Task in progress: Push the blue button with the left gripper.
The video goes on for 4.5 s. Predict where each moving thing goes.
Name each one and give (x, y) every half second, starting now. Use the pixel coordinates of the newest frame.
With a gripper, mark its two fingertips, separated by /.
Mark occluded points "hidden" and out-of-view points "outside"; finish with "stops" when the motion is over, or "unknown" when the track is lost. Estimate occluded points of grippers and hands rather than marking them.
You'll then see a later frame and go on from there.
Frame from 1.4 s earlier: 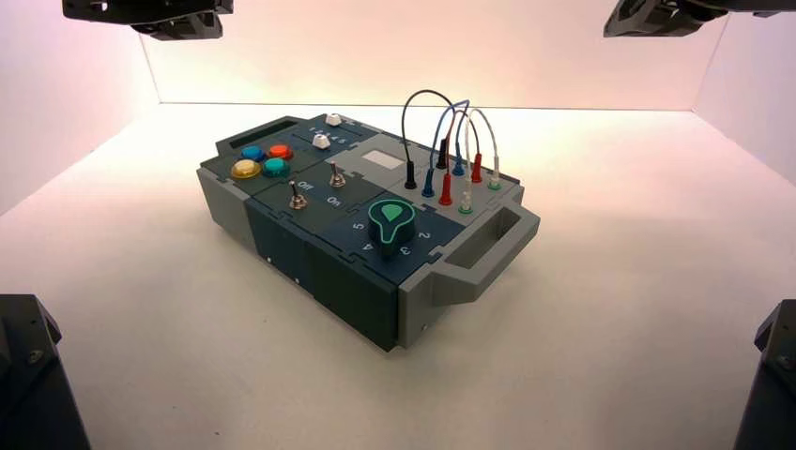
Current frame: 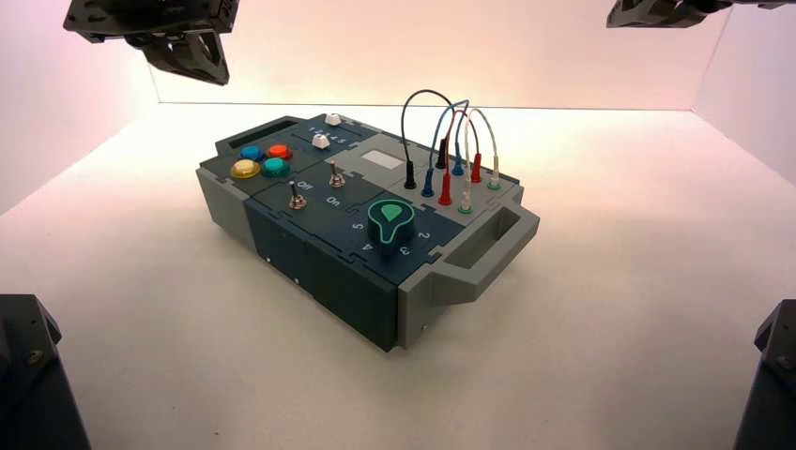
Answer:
robot's left gripper: (220, 74)/(220, 74) (235, 109)/(235, 109) (235, 124)/(235, 124) (240, 132)/(240, 132) (242, 139)/(242, 139) (249, 143)/(249, 143) (245, 129)/(245, 129) (243, 111)/(243, 111) (227, 61)/(228, 61) (221, 61)/(222, 61)

